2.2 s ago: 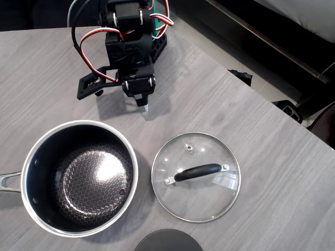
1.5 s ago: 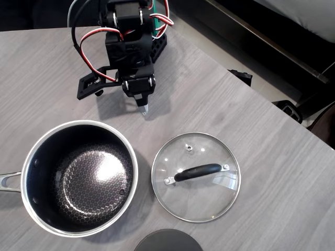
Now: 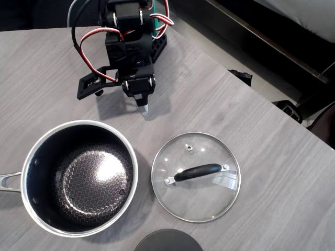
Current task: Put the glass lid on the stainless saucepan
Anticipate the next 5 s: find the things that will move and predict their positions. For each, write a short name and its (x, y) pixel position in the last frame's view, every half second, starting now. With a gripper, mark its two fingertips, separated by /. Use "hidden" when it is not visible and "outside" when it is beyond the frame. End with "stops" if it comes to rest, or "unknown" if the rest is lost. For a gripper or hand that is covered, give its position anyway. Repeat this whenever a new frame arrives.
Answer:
glass lid with black handle: (196, 177) (196, 177) (196, 177) (196, 177) (196, 177) (196, 177) (196, 177) (197, 175) (205, 169) (186, 187) (142, 198)
gripper: (144, 111)/(144, 111) (146, 110)/(146, 110) (168, 107)/(168, 108) (181, 103)/(181, 103) (206, 137)/(206, 137) (207, 158)/(209, 164) (198, 163)/(202, 177) (201, 167)/(202, 171) (212, 164)/(213, 166) (208, 173)/(209, 175) (146, 174)/(146, 176)

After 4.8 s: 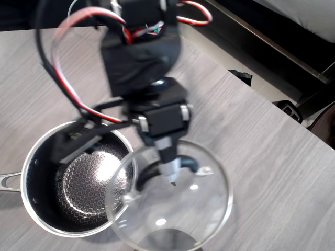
glass lid with black handle: (169, 198) (113, 195) (93, 182) (82, 169) (76, 168) (75, 175) (79, 181) stops
gripper: (172, 175)/(172, 177) (104, 176)/(103, 179) (66, 173)/(65, 175) (72, 167)/(71, 170) (65, 170)/(64, 173) (65, 177)/(63, 180) (68, 181)/(67, 184) (70, 180)/(63, 197) (95, 147)/(90, 162) (147, 113)/(147, 113) (149, 112)/(149, 112)

